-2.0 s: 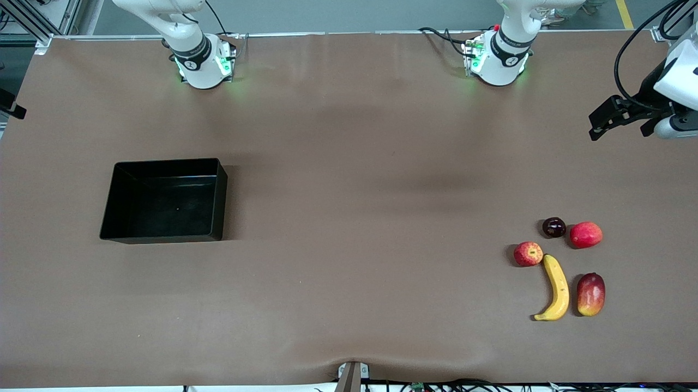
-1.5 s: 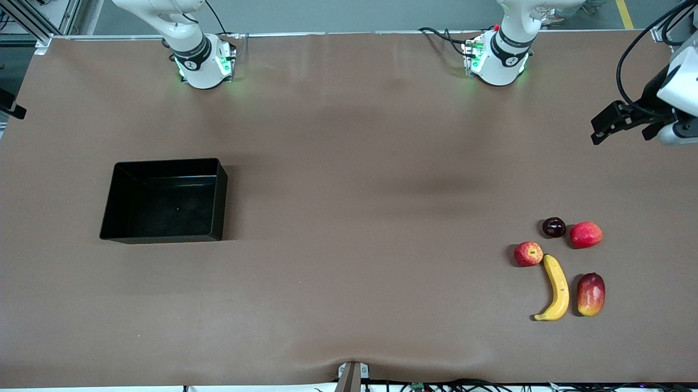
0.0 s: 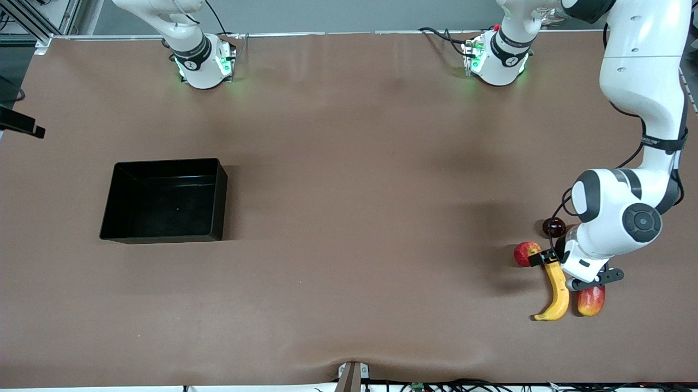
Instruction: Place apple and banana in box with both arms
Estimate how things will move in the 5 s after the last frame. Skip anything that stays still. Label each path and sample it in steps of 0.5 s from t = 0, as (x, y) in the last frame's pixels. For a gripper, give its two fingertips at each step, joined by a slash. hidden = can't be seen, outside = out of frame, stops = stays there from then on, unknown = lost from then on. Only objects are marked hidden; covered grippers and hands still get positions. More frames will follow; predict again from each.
black box: (165, 200) (165, 200) (165, 200) (165, 200) (165, 200) (171, 200) (205, 201) (296, 208) (351, 216) (366, 219) (366, 219)
red-yellow apple: (528, 254) (528, 254) (528, 254) (523, 257) (529, 253) (542, 251) (539, 247) (530, 247) (514, 239) (473, 223) (421, 206)
robot's left gripper: (532, 263)/(561, 255) (522, 262)/(549, 252) (521, 259)/(539, 252) (514, 262)/(534, 256) (521, 258)/(541, 252) (533, 257)/(554, 251) (530, 252)/(552, 246) (521, 252)/(542, 246) (507, 245)/(529, 238) (465, 226)/(486, 220) (406, 205)/(427, 200)
robot's right gripper: (0, 130)/(42, 134) outside/(30, 146) (46, 192)/(77, 190) (82, 200)/(109, 200) (109, 196)/(117, 196) (116, 194)/(117, 194) (146, 198)/(147, 198) (238, 202)/(240, 202) (304, 203)/(305, 203) (298, 212)/(315, 214) (218, 211)/(254, 215)

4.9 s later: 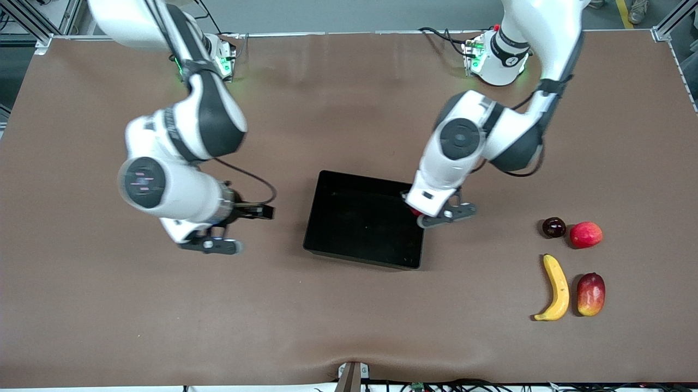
red-yellow apple: (421, 206) hidden hidden (389, 207) stops
yellow banana: (556, 290) (556, 290) (556, 290) (556, 290) (556, 290) (556, 290) (556, 290) (556, 289) (513, 274) (451, 254) (395, 235)
robot's left gripper: (411, 205)/(432, 200) (387, 211)/(407, 208) (381, 208)/(399, 206) (387, 217)/(418, 213) (472, 243)/(508, 239) (537, 264)/(569, 259) (540, 275)/(571, 270) (548, 275)/(563, 272) (541, 279)/(553, 278) (488, 253)/(502, 252) (387, 212)/(400, 210)
robot's right gripper: (231, 212)/(266, 216) (113, 193)/(150, 200) (27, 144)/(70, 149) (13, 107)/(57, 110) (6, 109)/(51, 111) (4, 109)/(49, 112) (7, 110)/(53, 112) stops

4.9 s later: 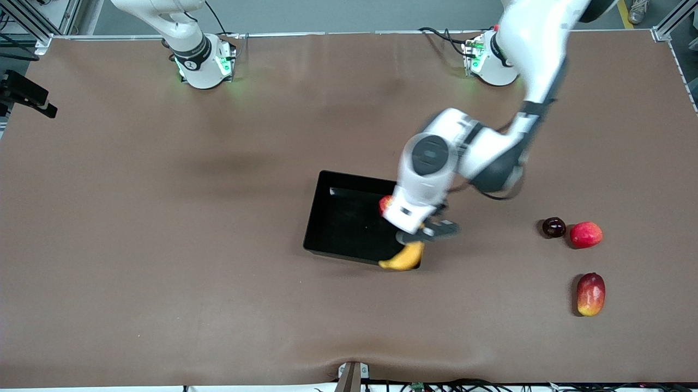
yellow banana: (408, 240) (363, 222) (350, 220) stops
robot's left gripper: (408, 222)/(421, 219) (364, 206)/(376, 203) (351, 206)/(363, 204) (346, 206)/(361, 204) (382, 226)/(416, 220) (517, 223)/(561, 214) (599, 187)/(650, 184) (612, 148)/(664, 143) (606, 129)/(656, 124) (610, 123)/(661, 117) (616, 125)/(667, 119)

